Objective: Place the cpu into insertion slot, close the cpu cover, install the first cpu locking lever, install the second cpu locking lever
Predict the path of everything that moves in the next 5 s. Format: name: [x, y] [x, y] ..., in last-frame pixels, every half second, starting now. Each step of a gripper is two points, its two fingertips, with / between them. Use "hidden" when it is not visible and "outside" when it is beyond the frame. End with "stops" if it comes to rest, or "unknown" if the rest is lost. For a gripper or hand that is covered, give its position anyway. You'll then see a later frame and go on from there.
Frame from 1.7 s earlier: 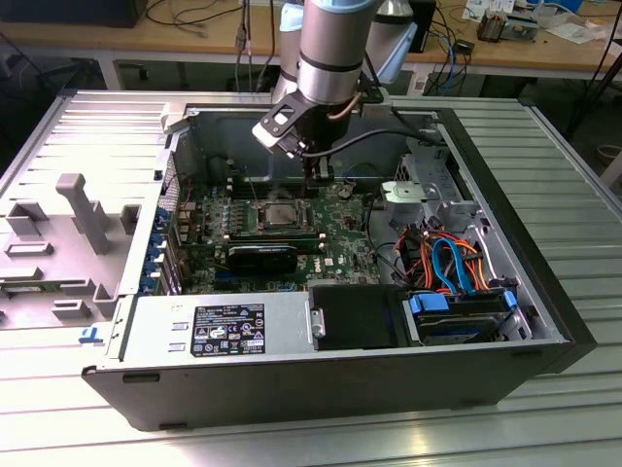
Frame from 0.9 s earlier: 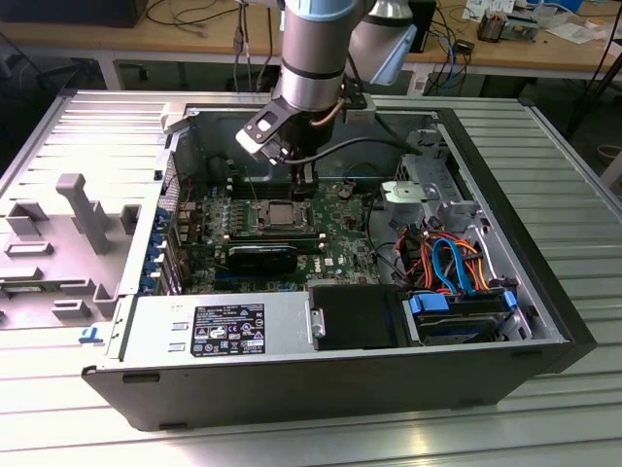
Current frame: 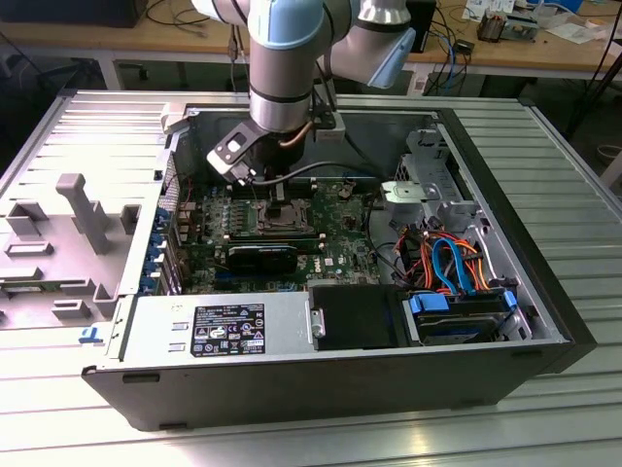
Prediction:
gripper: [273, 214]/[273, 214] [273, 214]/[273, 214] [273, 215]/[273, 214] [273, 211]/[273, 211] [280, 210]/[280, 210] [282, 205]/[282, 205] [282, 198]/[282, 198] stops

